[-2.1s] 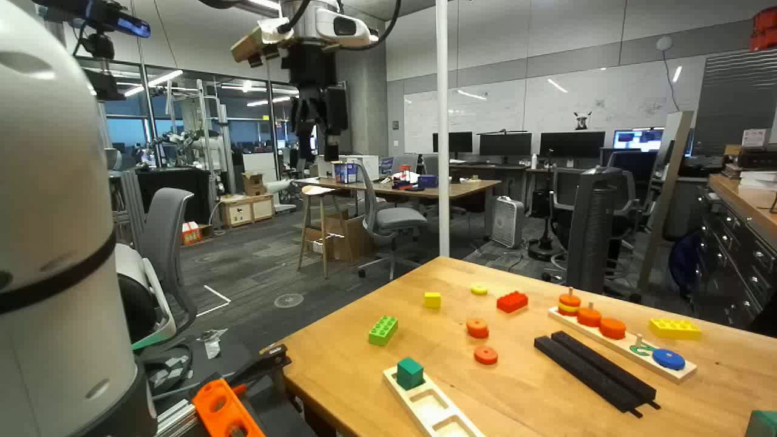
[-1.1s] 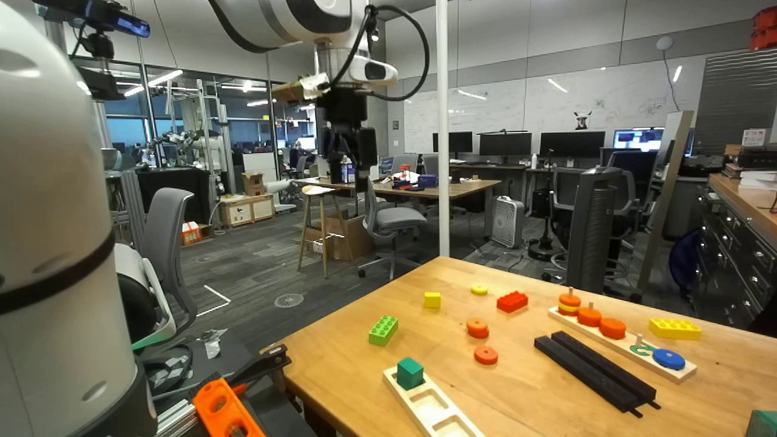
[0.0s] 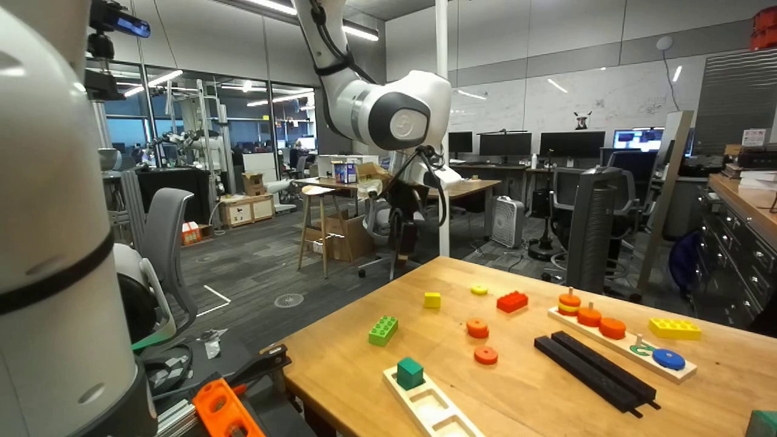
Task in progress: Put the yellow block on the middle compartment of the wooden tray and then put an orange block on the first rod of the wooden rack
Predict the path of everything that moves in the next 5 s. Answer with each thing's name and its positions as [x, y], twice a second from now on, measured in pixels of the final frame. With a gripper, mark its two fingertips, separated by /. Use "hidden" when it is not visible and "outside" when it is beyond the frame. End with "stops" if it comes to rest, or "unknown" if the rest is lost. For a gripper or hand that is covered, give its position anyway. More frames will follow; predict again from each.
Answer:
yellow wooden block: [432, 300] [432, 300] [432, 300] [432, 300] [432, 301] [431, 302] [426, 294] [417, 279] [405, 256] [407, 276] [417, 303]
gripper: [399, 267]/[392, 247] [405, 285]/[401, 263] [426, 297]/[421, 275] [439, 305]/[431, 284] [442, 309]/[434, 289] [443, 313]/[438, 302] [440, 310]/[438, 305] [431, 293]/[428, 290] [421, 259]/[418, 257] [423, 281]/[419, 278] [431, 316]/[425, 311]

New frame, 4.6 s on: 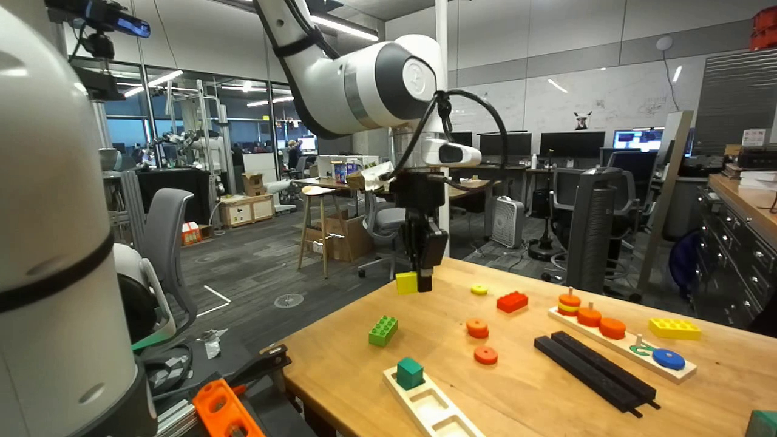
yellow wooden block: [408, 283] [420, 308] [426, 330] [427, 351] [426, 370] [424, 381] [423, 388] [426, 388] [431, 386] [430, 393] [429, 400]
gripper: [425, 289]/[421, 286] [435, 319]/[428, 314] [445, 335]/[436, 330] [444, 357]/[435, 351] [443, 374]/[434, 366] [437, 388]/[428, 379] [438, 393]/[429, 385] [440, 393]/[431, 385] [448, 389]/[439, 381] [450, 391]/[440, 382] [462, 401]/[430, 369]

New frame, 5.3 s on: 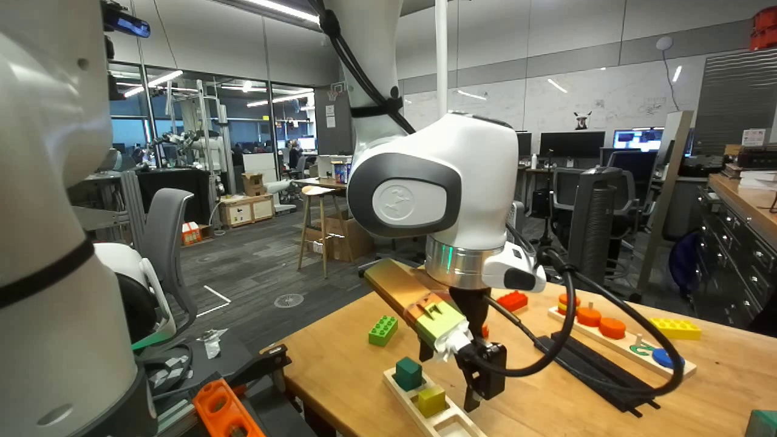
round orange block: [486, 356] [486, 356] [486, 356] [486, 356] [486, 356] [486, 356] [486, 356] [489, 356] [491, 344] [494, 313] [502, 290]
gripper: [468, 403]/[426, 360] [472, 375]/[431, 337] [473, 343]/[432, 316] [500, 331]/[452, 311] [508, 341]/[458, 323] [514, 363]/[463, 342] [516, 367]/[465, 345] [506, 362]/[481, 352] [501, 353]/[477, 343] [500, 315]/[479, 308] [512, 293]/[493, 286]

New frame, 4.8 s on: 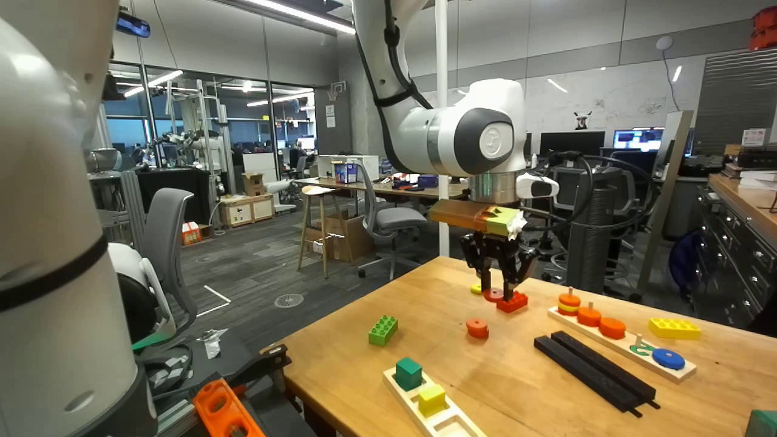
round orange block: [495, 295] [513, 282] [533, 274] [548, 272] [558, 275] [566, 282] [571, 285] [572, 291] stops
gripper: [507, 298]/[487, 291] [522, 287]/[504, 280] [547, 276]/[529, 269] [562, 278]/[545, 272] [572, 276]/[554, 270] [580, 287]/[562, 281] [585, 289]/[567, 283] [586, 292]/[568, 285] [596, 294]/[561, 282] [583, 266]/[545, 256] [540, 218]/[504, 214]

